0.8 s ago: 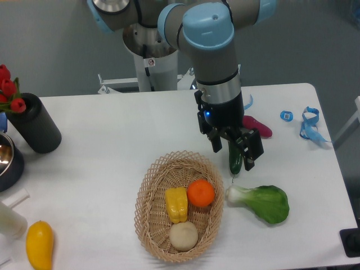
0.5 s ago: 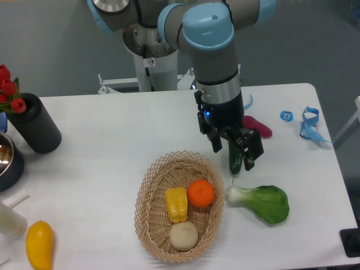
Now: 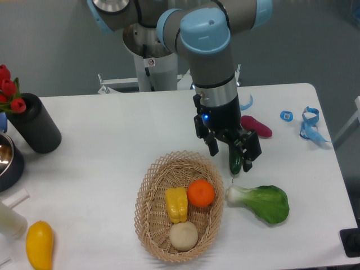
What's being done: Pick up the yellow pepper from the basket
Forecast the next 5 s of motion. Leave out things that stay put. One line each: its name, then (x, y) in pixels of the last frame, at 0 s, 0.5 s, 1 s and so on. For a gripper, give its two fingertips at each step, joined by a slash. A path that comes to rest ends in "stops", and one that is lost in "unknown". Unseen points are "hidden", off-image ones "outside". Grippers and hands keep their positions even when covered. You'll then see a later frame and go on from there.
yellow bell pepper: (177, 205) (177, 205) (177, 205) (177, 205) (177, 205) (177, 205) (176, 205) (176, 207) (179, 212) (194, 216) (208, 212)
gripper: (247, 169)/(216, 155) (237, 177)/(203, 167) (212, 190)/(179, 181) (198, 190)/(165, 186) (195, 199)/(163, 197) (194, 203)/(162, 200) (190, 206)/(159, 202) (180, 208)/(171, 207) (181, 213)/(173, 212) (194, 223)/(184, 222) (218, 211)/(209, 208)

